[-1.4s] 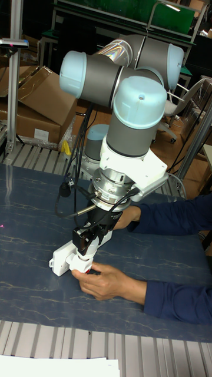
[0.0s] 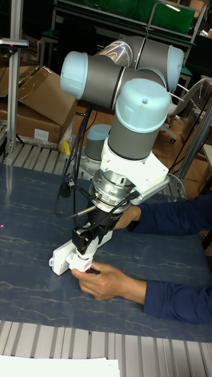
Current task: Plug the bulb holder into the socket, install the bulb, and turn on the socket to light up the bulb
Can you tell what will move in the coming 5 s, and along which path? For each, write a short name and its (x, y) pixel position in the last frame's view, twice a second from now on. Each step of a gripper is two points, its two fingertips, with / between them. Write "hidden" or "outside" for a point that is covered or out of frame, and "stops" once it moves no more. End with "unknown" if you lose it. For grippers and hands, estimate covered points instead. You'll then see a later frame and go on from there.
black two-finger gripper: (82, 255)/(98, 243) (84, 255)/(99, 242) (85, 254)/(101, 240) (85, 254)/(102, 239) (84, 256)/(101, 241) (83, 257)/(99, 242) (82, 258)/(98, 243) (82, 259)/(98, 245) (83, 260)/(97, 245) (85, 259)/(94, 243) (85, 258)/(92, 243)

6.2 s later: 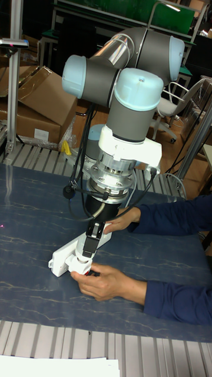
black two-finger gripper: (87, 257)/(90, 242) (87, 257)/(90, 242) (86, 257)/(91, 242) (85, 257)/(91, 242) (84, 257)/(91, 242) (84, 257)/(92, 242) (84, 256)/(92, 242) (83, 257)/(94, 243) (82, 256)/(95, 243) (82, 256)/(96, 244) (81, 255)/(97, 244)

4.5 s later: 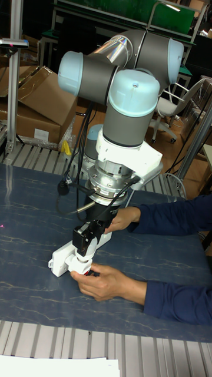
white light bulb: (86, 249) (87, 248) (87, 247) (87, 247) (87, 246) (88, 245) (88, 244) (90, 245) (92, 245) stops
black two-finger gripper: (82, 256)/(96, 244) (81, 255)/(97, 244) (80, 254)/(97, 244) (79, 252)/(98, 244) (79, 251)/(98, 244) (78, 249)/(99, 244) (78, 247)/(99, 244) (81, 248)/(105, 242) (84, 248)/(110, 241) (82, 251)/(108, 241) (80, 253)/(105, 242)

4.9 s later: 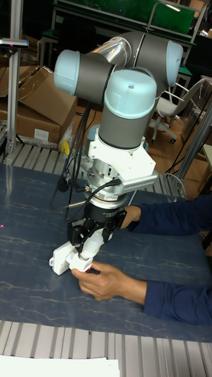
white light bulb: (91, 246) (90, 246) (88, 246) (87, 246) stops
black two-finger gripper: (79, 253)/(105, 242) (80, 254)/(103, 241) (82, 254)/(102, 240) (86, 254)/(102, 239) (89, 254)/(100, 238) (91, 254)/(98, 237) (91, 253)/(95, 236) (87, 251)/(92, 235) (85, 252)/(90, 237) (85, 252)/(91, 237) (84, 252)/(92, 237)

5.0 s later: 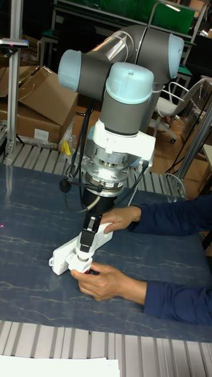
black two-finger gripper: (84, 252)/(92, 237) (84, 252)/(93, 237) (83, 252)/(94, 238) (82, 252)/(95, 238) (81, 251)/(96, 238) (80, 249)/(97, 238) (79, 248)/(98, 238) (77, 247)/(97, 240) (76, 245)/(97, 242) (77, 245)/(101, 242) (80, 246)/(106, 242)

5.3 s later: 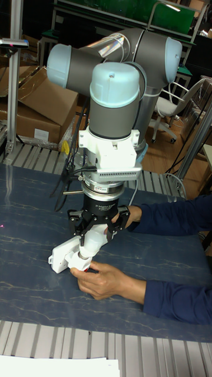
white light bulb: (91, 244) (89, 244) (85, 244) (85, 244) (86, 244) (86, 244) (86, 243) (86, 243) stops
black two-finger gripper: (82, 246)/(109, 242) (78, 246)/(105, 242) (73, 247)/(99, 241) (75, 248)/(99, 240) (80, 248)/(101, 239) (85, 248)/(102, 237) (85, 246)/(99, 234) (86, 247)/(96, 233) (87, 248)/(94, 233) (87, 249)/(92, 233) (87, 248)/(91, 233)

